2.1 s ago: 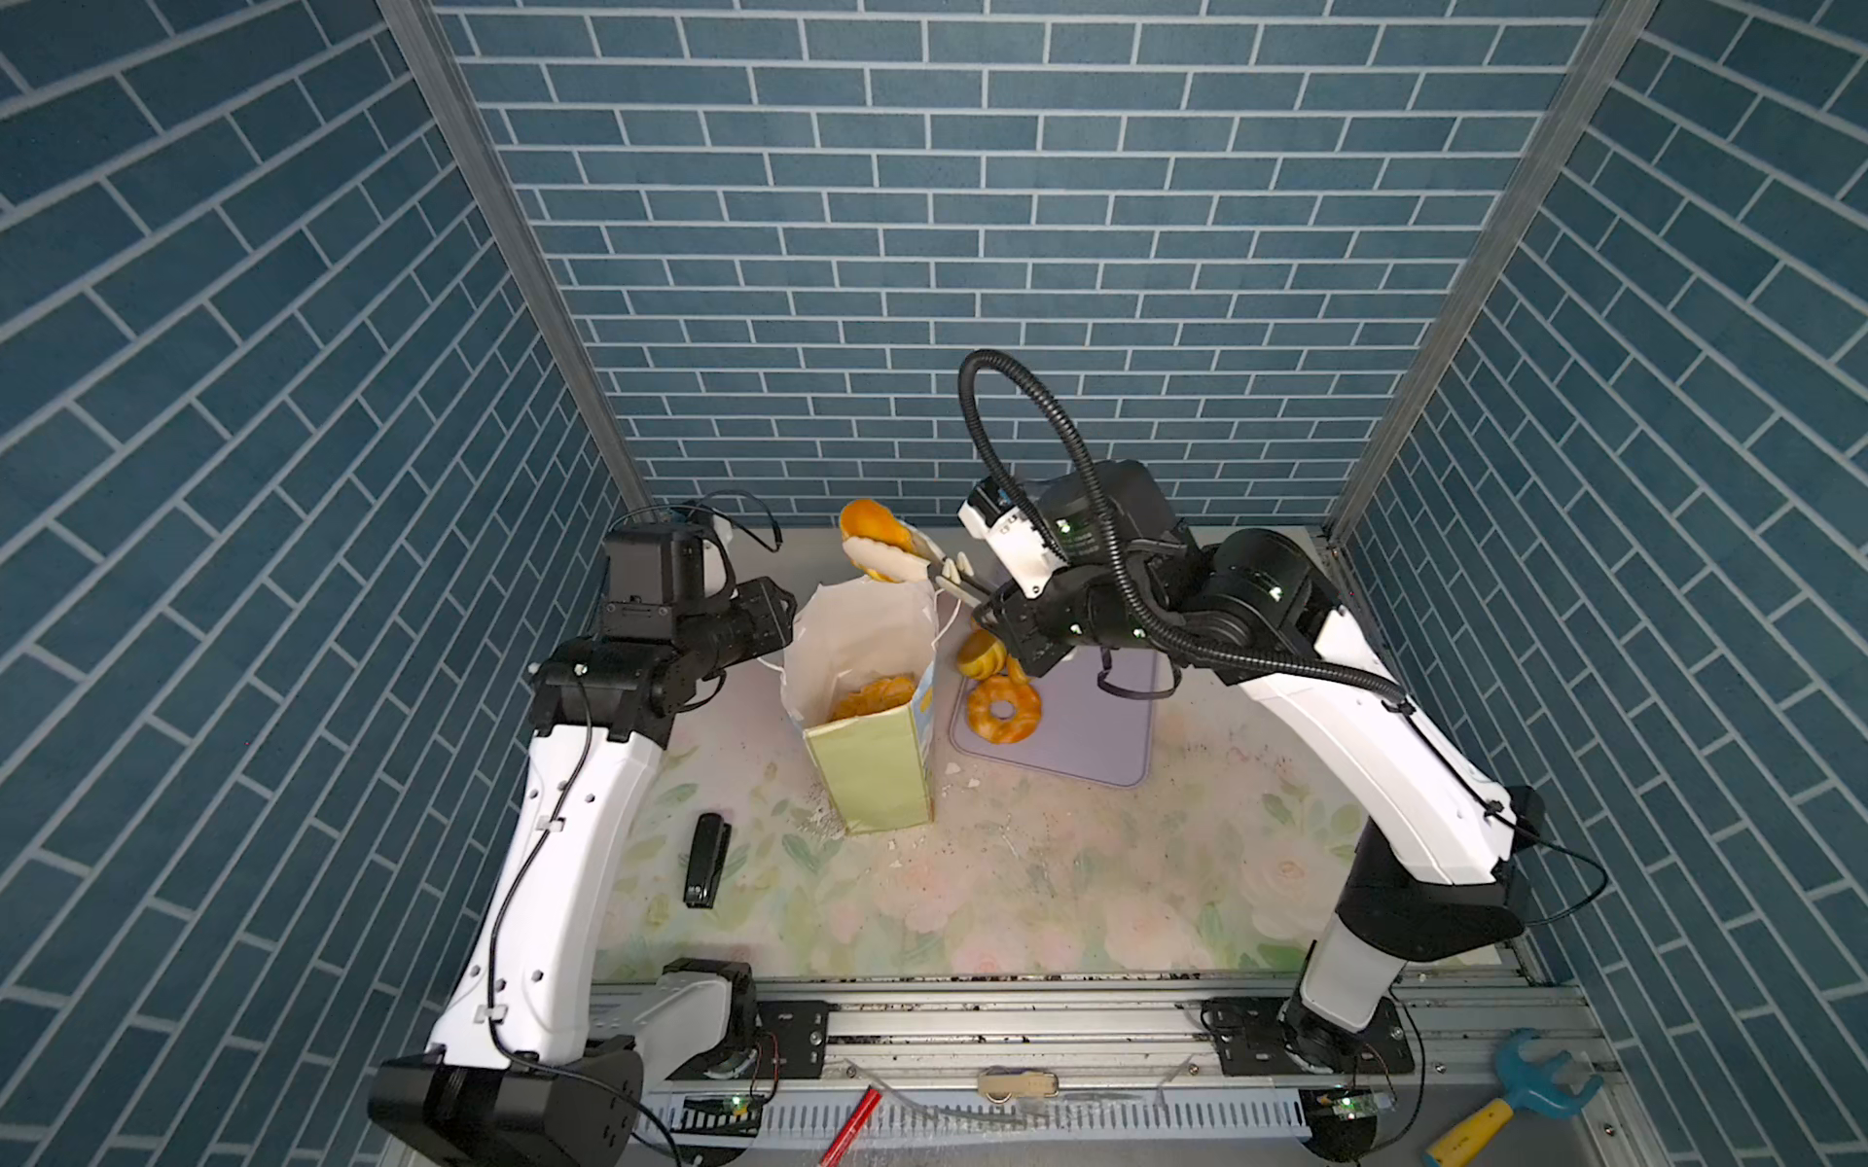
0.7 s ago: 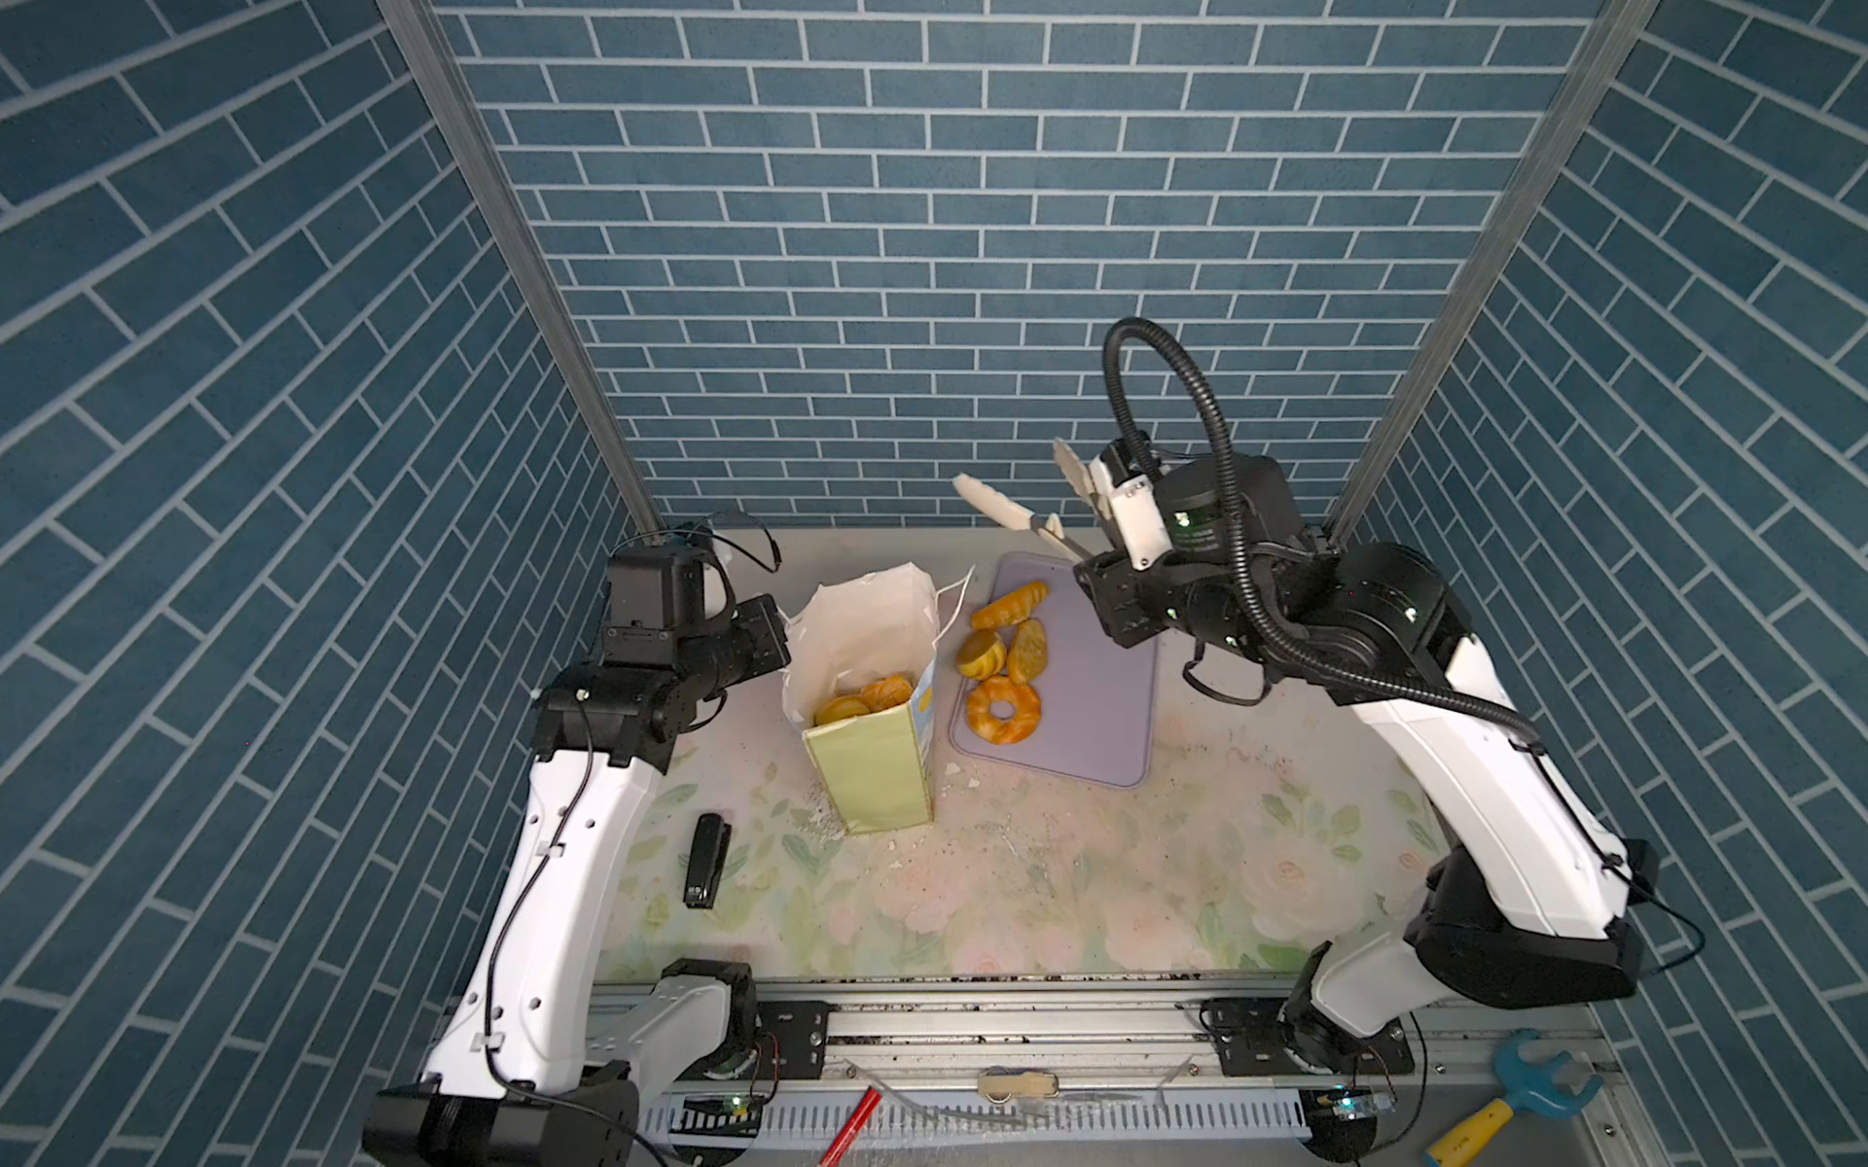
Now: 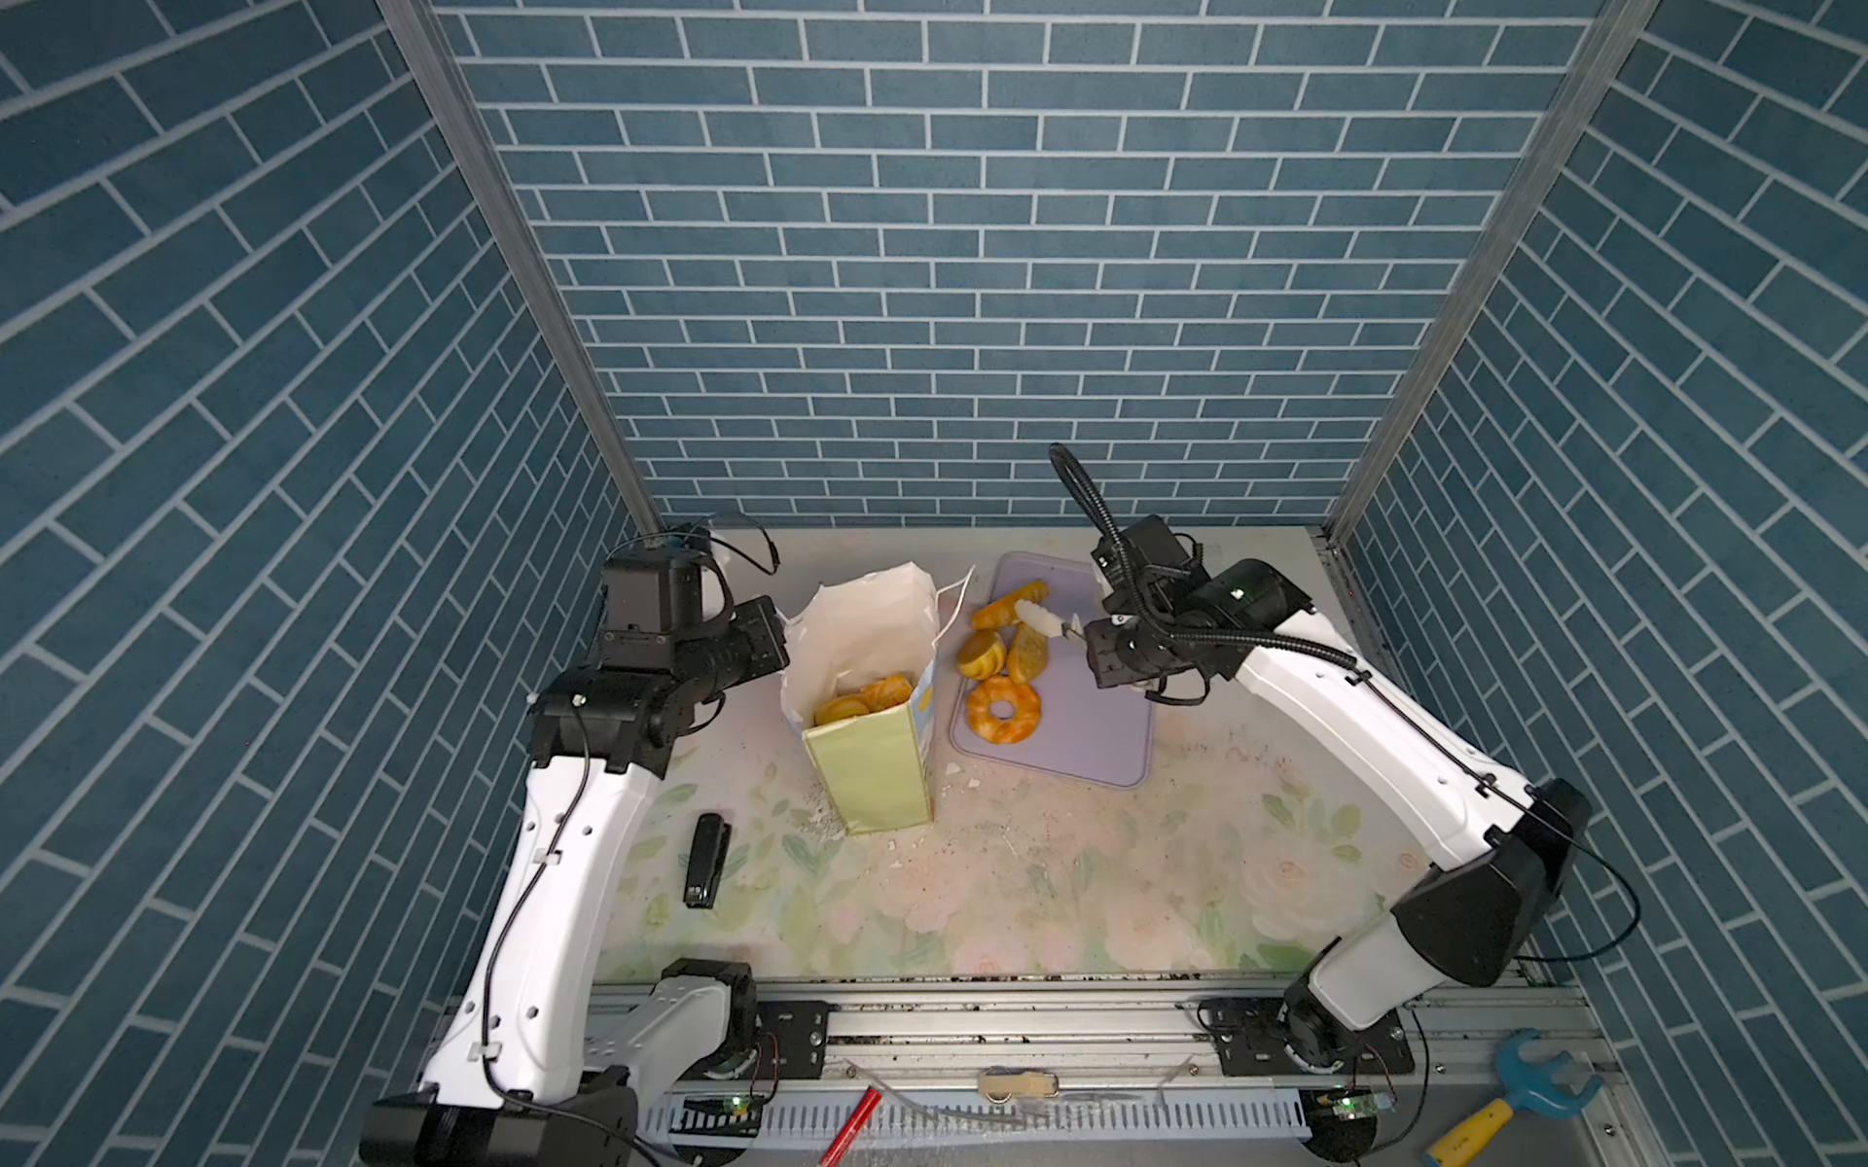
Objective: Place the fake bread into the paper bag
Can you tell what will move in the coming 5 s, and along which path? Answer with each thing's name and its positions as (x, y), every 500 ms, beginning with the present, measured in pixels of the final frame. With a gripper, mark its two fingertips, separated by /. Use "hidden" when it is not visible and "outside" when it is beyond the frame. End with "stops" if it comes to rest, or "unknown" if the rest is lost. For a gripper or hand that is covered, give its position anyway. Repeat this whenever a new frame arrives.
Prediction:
small yellow tart: (981, 654) (981, 654) (981, 654) (981, 654) (994, 664) (1013, 668) (1019, 636) (1038, 542) (912, 521) (839, 621) (871, 684)
white-tipped metal tongs: (1077, 630) (1038, 643) (1016, 648) (1018, 652) (1036, 662) (1055, 665) (1073, 645) (1102, 563) (992, 539) (903, 614) (897, 620)
robot's right gripper: (1092, 659)/(1129, 652) (1043, 670)/(1076, 663) (1015, 670)/(1045, 663) (1018, 679)/(1038, 674) (1037, 691)/(1053, 687) (1064, 694)/(1081, 689) (1073, 670)/(1091, 666) (1121, 623)/(1140, 619) (1019, 554)/(1038, 543) (932, 668)/(946, 651) (936, 665)/(960, 636)

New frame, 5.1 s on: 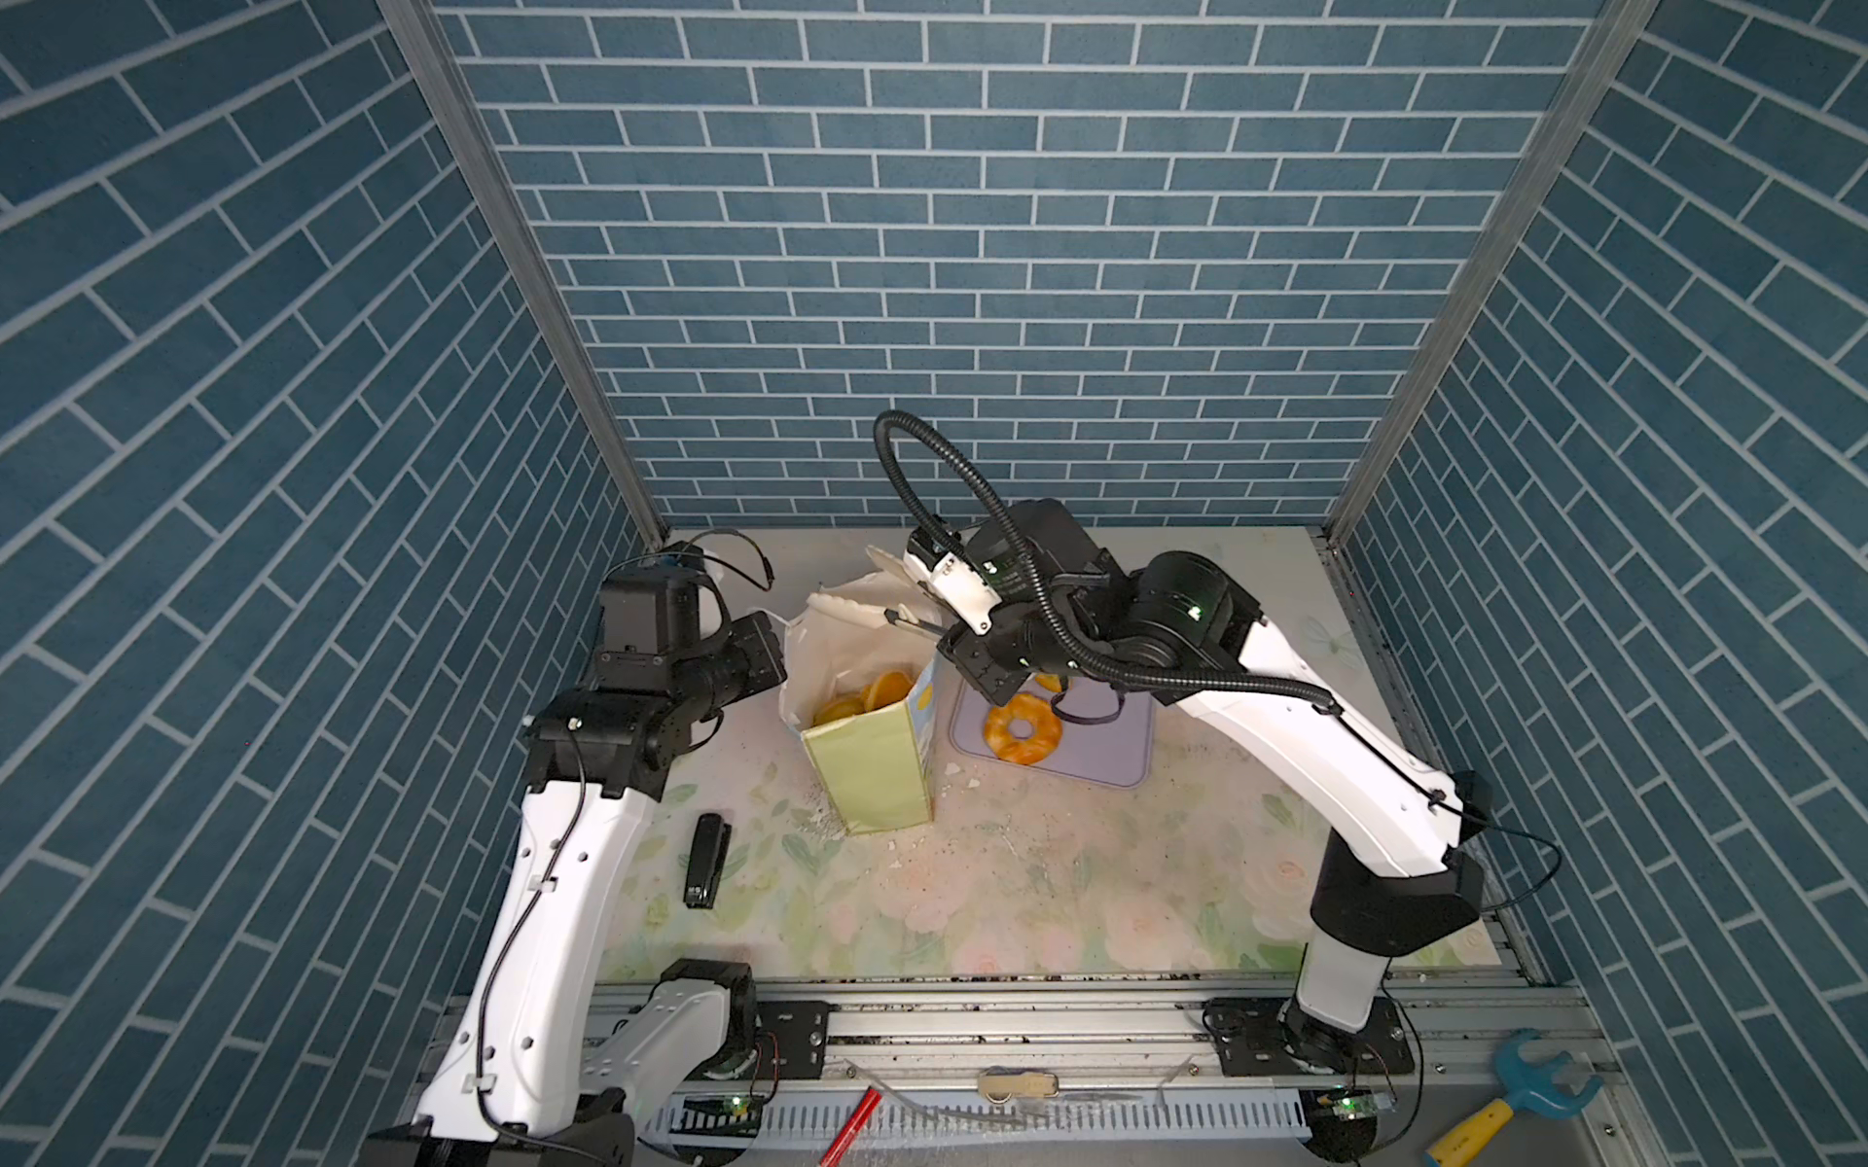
oval yellow bread: (1039, 659) (1039, 659) (1039, 659) (1039, 659) (1037, 657) (1074, 559) (1019, 583) (939, 640) (860, 697) (844, 709) (844, 709)
white-tipped metal tongs: (899, 613) (1074, 516) (1086, 648) (1057, 668) (1064, 668) (1113, 590) (1071, 580) (1005, 589) (938, 599) (1030, 611) (1097, 709)
robot's right gripper: (944, 646)/(970, 617) (1095, 561)/(1131, 541) (1108, 673)/(1143, 656) (1075, 688)/(1108, 672) (1074, 693)/(1093, 683) (1140, 642)/(1161, 635) (1005, 573)/(1025, 558) (959, 680)/(981, 655) (959, 651)/(989, 618) (1156, 617)/(1197, 595) (1120, 734)/(1152, 715)

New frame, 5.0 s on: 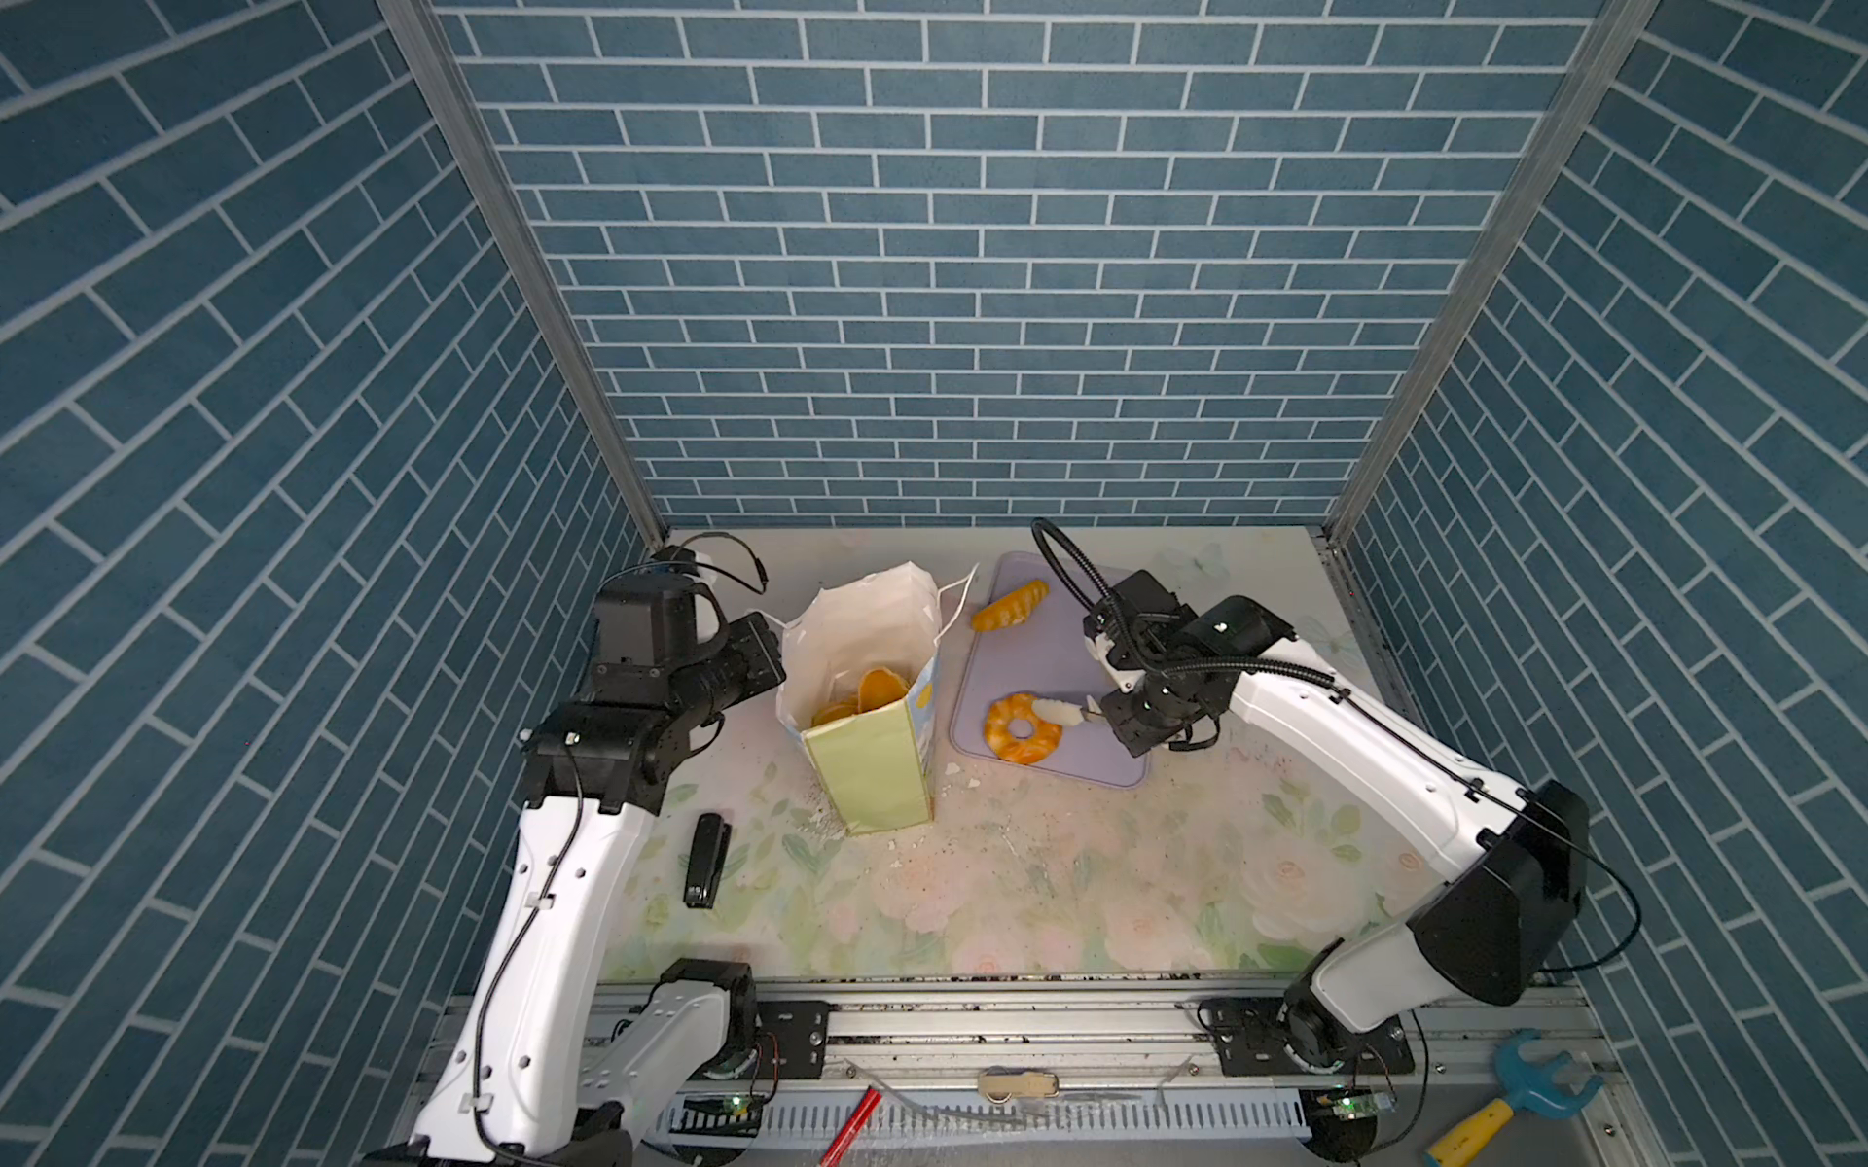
ring-shaped bread: (1022, 726) (1022, 726) (1022, 703) (1053, 654) (1062, 540) (924, 559) (846, 636) (860, 667) stops
white-tipped metal tongs: (1097, 709) (1071, 718) (1068, 700) (1105, 661) (1124, 562) (991, 575) (920, 615) (976, 549) (1040, 536) (1047, 575) (1049, 601)
robot's right gripper: (1120, 734)/(1152, 715) (1091, 739)/(1118, 723) (1082, 724)/(1098, 715) (1119, 693)/(1136, 684) (1161, 612)/(1182, 603) (1028, 585)/(1046, 568) (957, 659)/(981, 630) (986, 603)/(1017, 574) (1109, 568)/(1144, 566) (1050, 600)/(1076, 612) (1025, 625)/(1051, 641)

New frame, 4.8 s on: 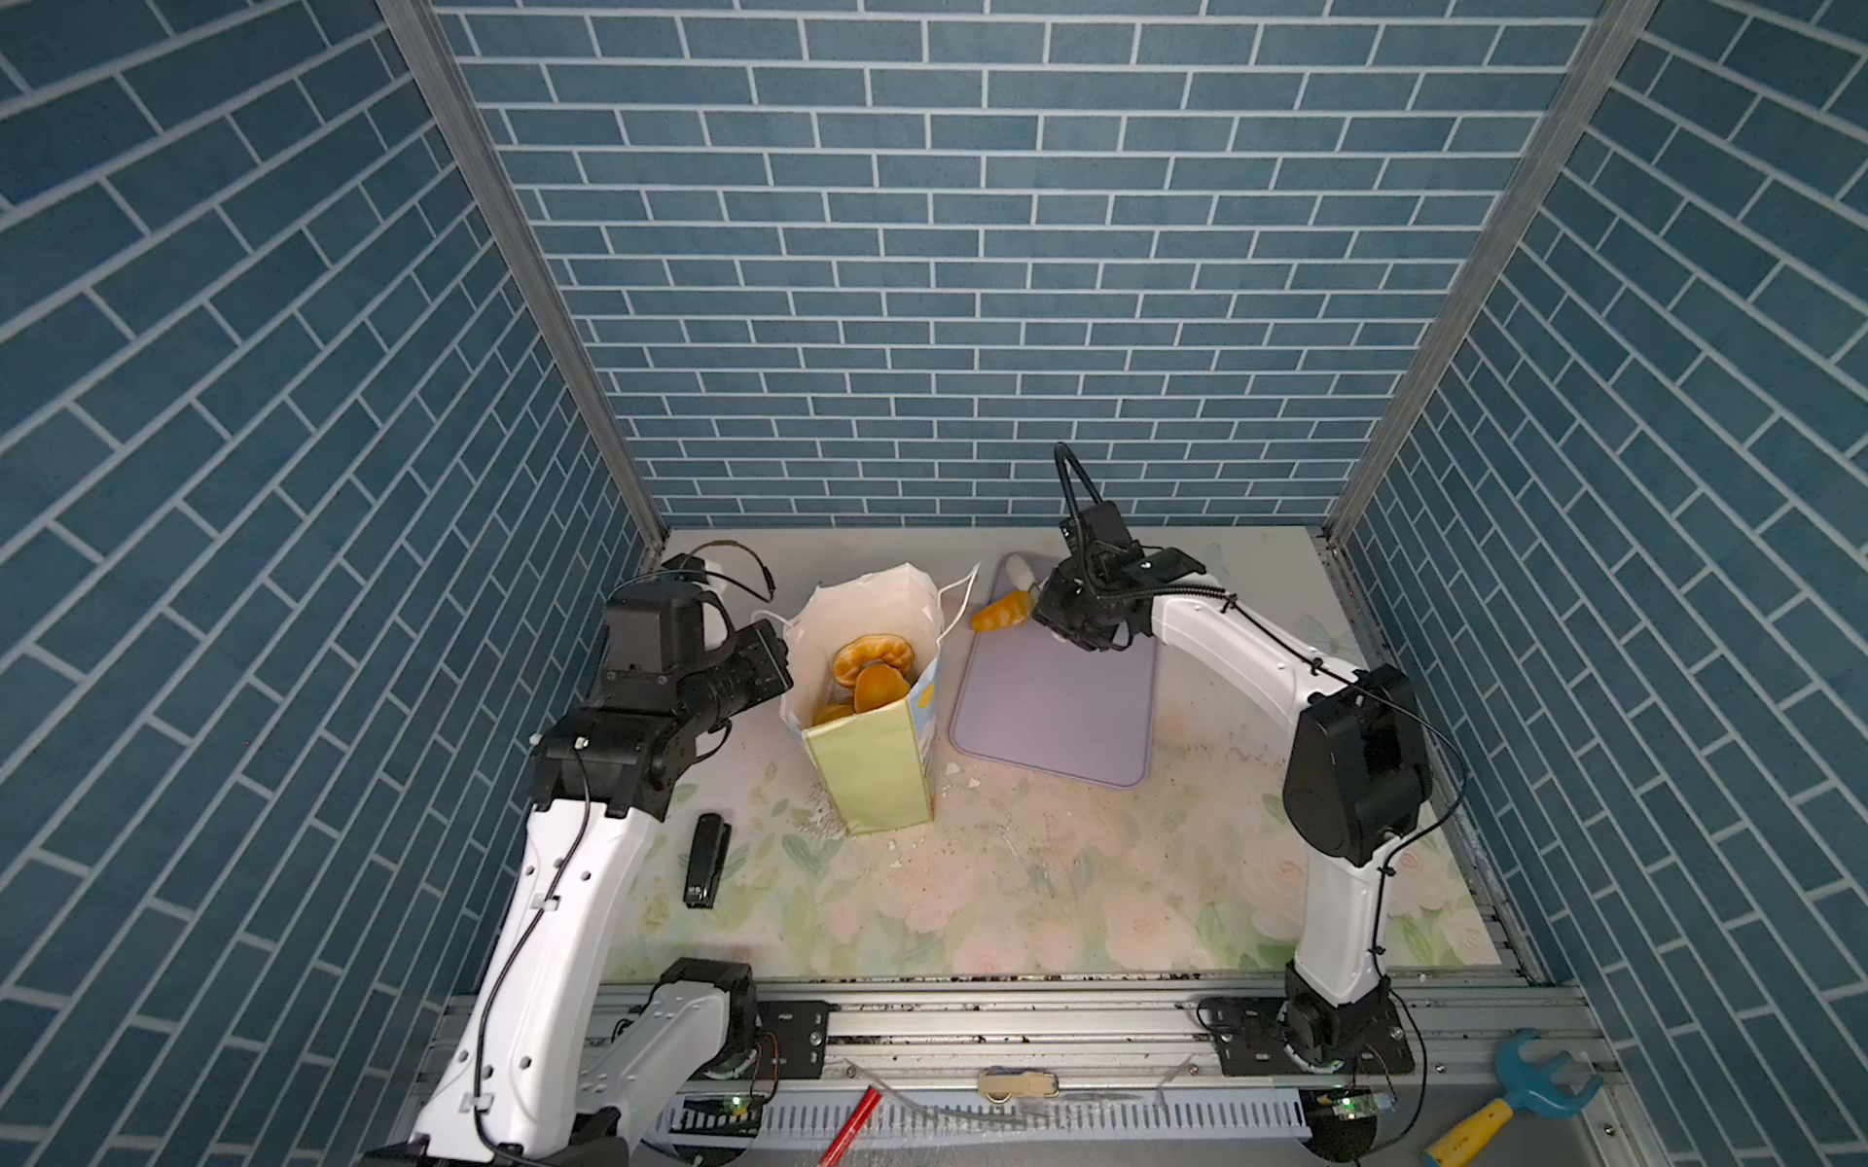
long ridged bread: (1004, 607) (1006, 607) (1021, 608) (1024, 536) (957, 468) (899, 576) (874, 646) (873, 671) stops
white-tipped metal tongs: (1051, 598) (1046, 607) (1058, 615) (1076, 557) (1028, 501) (950, 585) (921, 605) (1061, 562) (1236, 613) (1244, 721) (1228, 734)
robot's left gripper: (785, 646)/(785, 645) (786, 654)/(786, 654) (782, 653)/(782, 653) (791, 657)/(791, 657) (794, 650)/(794, 650) (794, 647)/(794, 647) (791, 645)/(791, 644) (714, 607)/(755, 596) (640, 629)/(702, 607) (623, 660)/(689, 638) (615, 694)/(681, 670)
robot's right gripper: (1033, 612)/(1059, 628) (1021, 623)/(1042, 636) (1039, 639)/(1054, 647) (1104, 600)/(1122, 604) (1045, 549)/(1064, 539) (967, 649)/(982, 632) (958, 656)/(981, 628) (1059, 543)/(1087, 525) (1260, 675)/(1291, 674) (1234, 750)/(1266, 750) (1218, 764)/(1257, 769)

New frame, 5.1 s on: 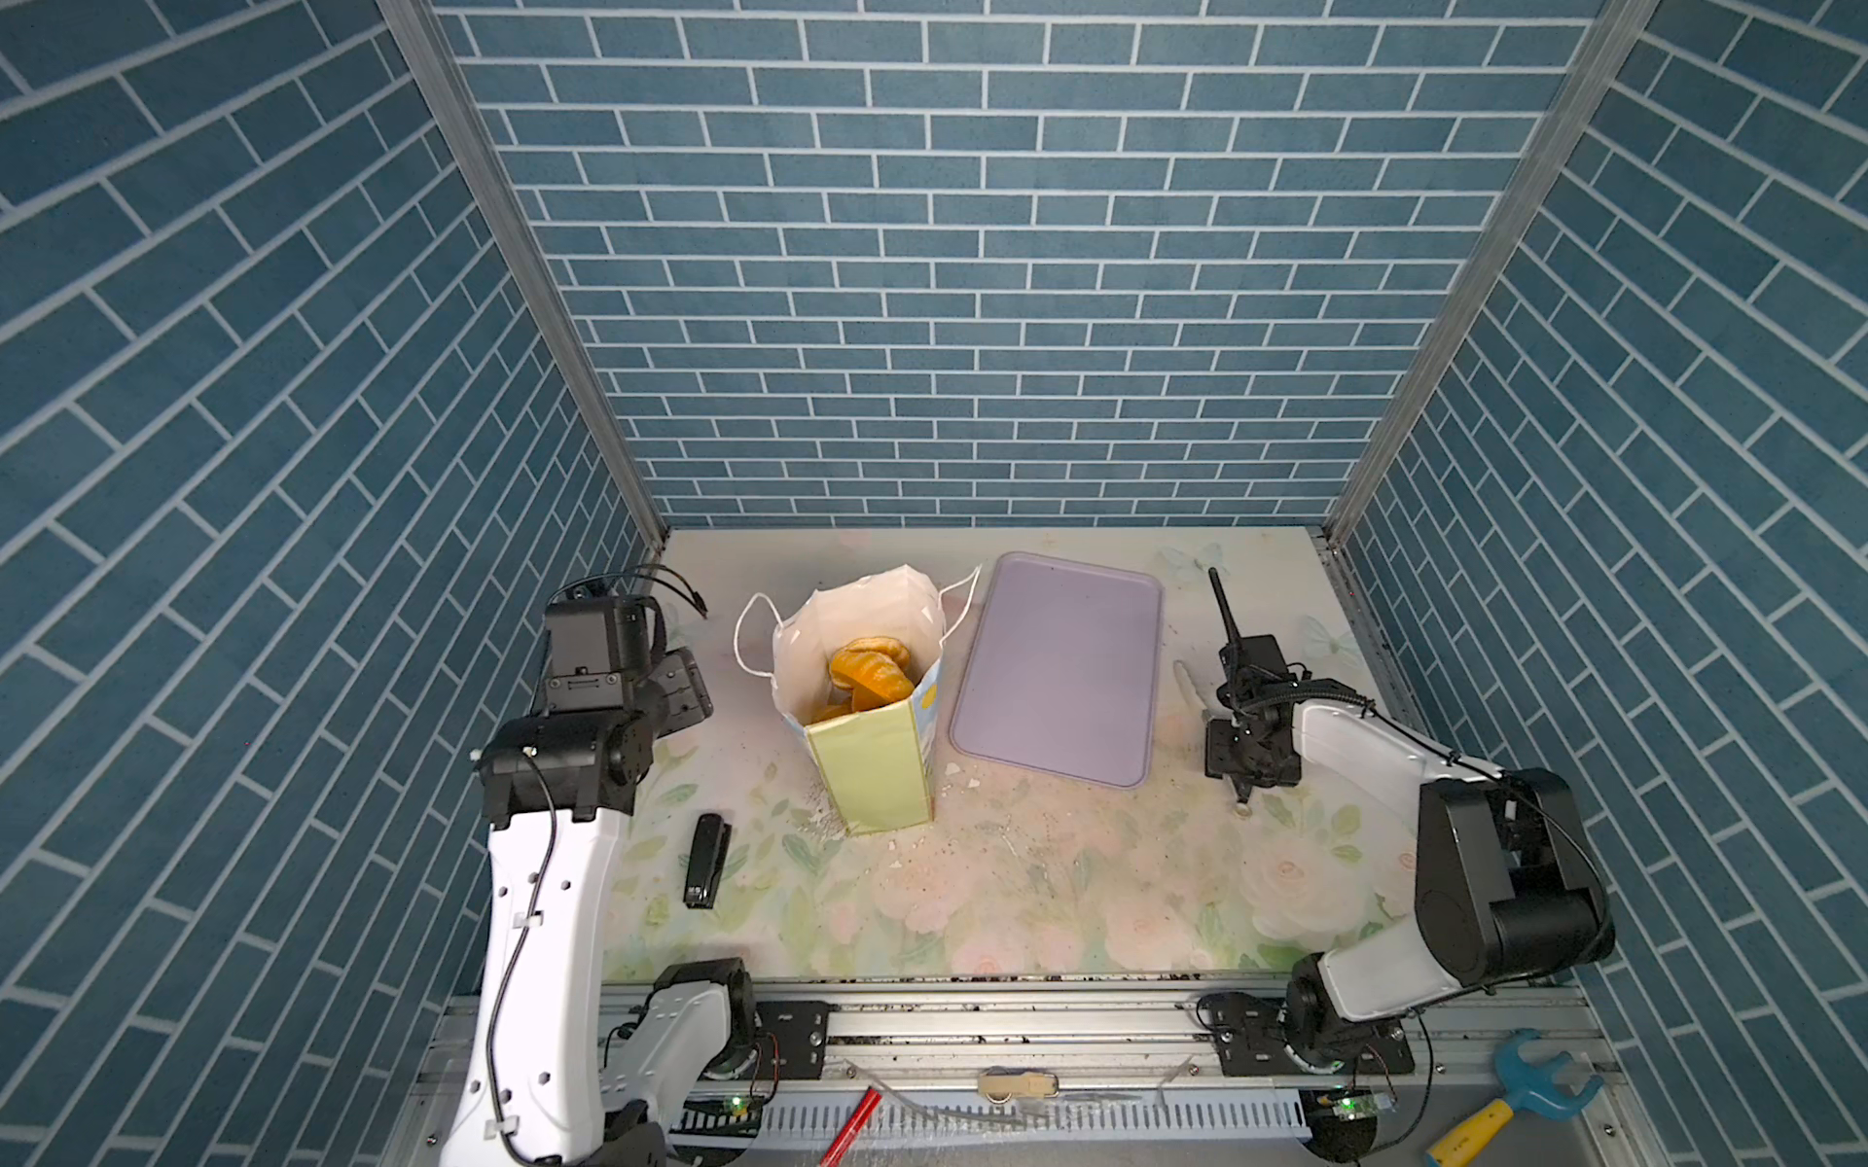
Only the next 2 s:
robot's left gripper: (617, 700)/(683, 676) (644, 748)/(724, 730) (687, 736)/(762, 726) (721, 705)/(792, 702) (719, 688)/(791, 684)
robot's right gripper: (1215, 764)/(1262, 770) (1250, 694)/(1329, 705) (1255, 711)/(1328, 725) (1249, 680)/(1319, 692) (1243, 685)/(1313, 695)

